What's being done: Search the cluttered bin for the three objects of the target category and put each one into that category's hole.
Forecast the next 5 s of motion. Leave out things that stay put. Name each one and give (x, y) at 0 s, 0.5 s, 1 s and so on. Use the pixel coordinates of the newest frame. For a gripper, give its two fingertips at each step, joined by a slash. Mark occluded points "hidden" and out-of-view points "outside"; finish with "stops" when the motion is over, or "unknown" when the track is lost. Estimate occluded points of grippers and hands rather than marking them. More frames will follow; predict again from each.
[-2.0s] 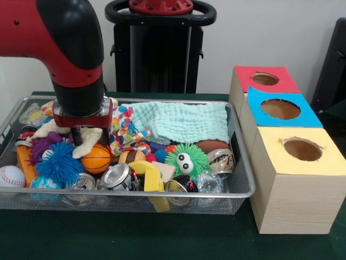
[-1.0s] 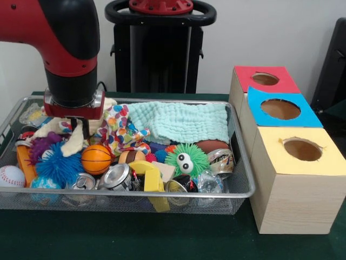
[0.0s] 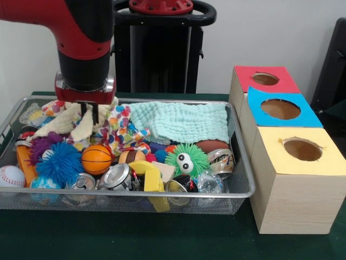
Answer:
cream cloth: (80, 118) (83, 114) (87, 112) (99, 110) (125, 109) (137, 109) (144, 107) (153, 106) (163, 107) (171, 110) (176, 110)
crumpled polka-dot paper: (67, 122) (68, 118) (69, 116) (74, 114) (85, 111) (85, 123) stops
gripper: (87, 124)/(87, 124) (106, 116)/(106, 116) (111, 117)/(111, 117) (126, 113)/(126, 113) (149, 102)/(149, 102) (161, 92)/(161, 92) (164, 84)/(164, 84) (172, 81)/(172, 81) (184, 81)/(184, 81) (192, 81)/(192, 81) (200, 80)/(200, 80)

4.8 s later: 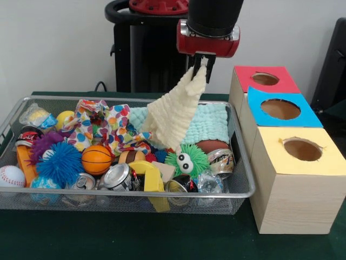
cream cloth: (174, 110) (181, 110) (181, 114) (188, 131) (190, 135) stops
gripper: (198, 81)/(198, 81) (204, 76)/(204, 76) (208, 75)/(193, 74) (205, 79)/(185, 77) (173, 102)/(152, 99) (144, 115)/(125, 111) (136, 120)/(117, 116) (123, 126)/(123, 126) (125, 128)/(125, 128) (127, 119)/(127, 119) (127, 108)/(127, 108)

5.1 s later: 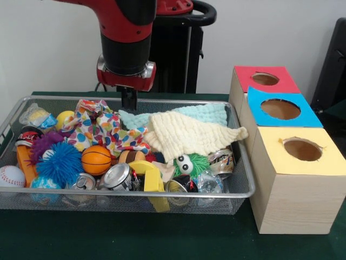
polka-dot wrapping paper: (123, 135) (123, 135) (123, 135) (123, 135) (123, 135) (124, 136) (127, 138) (128, 139) (134, 142) stops
gripper: (127, 108)/(127, 108) (120, 113)/(120, 113) (107, 114)/(107, 114) (97, 118)/(97, 118) (96, 124)/(96, 124) (95, 134)/(95, 134) (101, 142)/(101, 142) (105, 147)/(105, 147) (113, 152)/(113, 152) (120, 152)/(120, 152) (120, 151)/(120, 151)

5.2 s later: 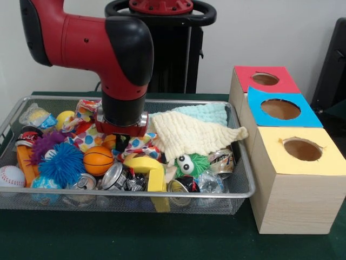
cream cloth: (191, 135) (193, 135) (194, 135) (196, 135) (197, 135) (198, 136) (199, 136) (200, 136) (203, 136) (205, 137) (207, 137)
polka-dot wrapping paper: (136, 144) (139, 145) (140, 147) (142, 147) (144, 147) (146, 147) (149, 147) (154, 146) (160, 147) (163, 147) (166, 148)
green spiky ball with eyes: hidden (128, 140) (131, 141) (135, 141) (137, 141) (140, 142) (143, 142) (145, 142) (148, 142) (150, 142) (153, 141)
gripper: (121, 152)/(121, 152) (123, 152)/(123, 152) (126, 151)/(126, 151) (132, 150)/(132, 150) (135, 149)/(135, 149) (140, 148)/(140, 148) (145, 146)/(145, 146) (152, 143)/(152, 143) (158, 144)/(158, 144) (162, 143)/(162, 143) (166, 143)/(166, 143)

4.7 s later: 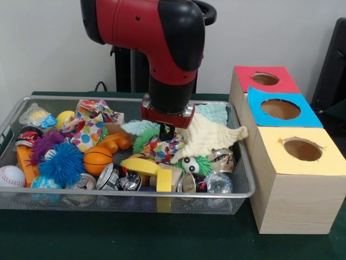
cream cloth: (205, 137) (208, 137) (211, 136) (214, 136) (217, 137) (220, 138) (221, 137) (221, 137) (219, 136) (212, 136) (209, 136)
polka-dot wrapping paper: (164, 147) (168, 148) (171, 147) (175, 146) (182, 144) (189, 141) (190, 139) (192, 137) (199, 134) (211, 127) (216, 126)
mint green cloth: (180, 126) (180, 126) (180, 126) (181, 126) (180, 127) (179, 128) (179, 128) (179, 128) (179, 129) (175, 129) (173, 130)
green spiky ball with eyes: (151, 142) (154, 141) (157, 139) (161, 138) (169, 133) (180, 127) (181, 125) (182, 125) (178, 127) (147, 142) (131, 149)
gripper: (163, 143)/(163, 143) (169, 143)/(169, 143) (175, 143)/(175, 143) (180, 142)/(180, 142) (189, 140)/(189, 140) (201, 139)/(201, 139) (203, 138)/(203, 138) (204, 136)/(204, 136) (210, 130)/(210, 130) (222, 109)/(222, 109) (229, 91)/(229, 91)

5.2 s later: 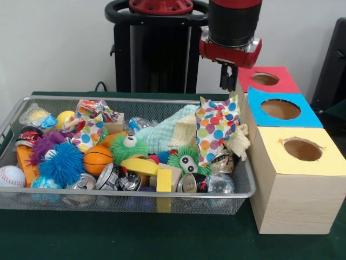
gripper: (224, 88)/(224, 88) (186, 94)/(186, 94) (140, 108)/(140, 108) (123, 110)/(123, 110) (109, 111)/(109, 111) (101, 116)/(101, 116) (101, 118)/(101, 118) (82, 113)/(82, 113) (56, 116)/(56, 116) (58, 132)/(58, 132) (71, 145)/(71, 145)

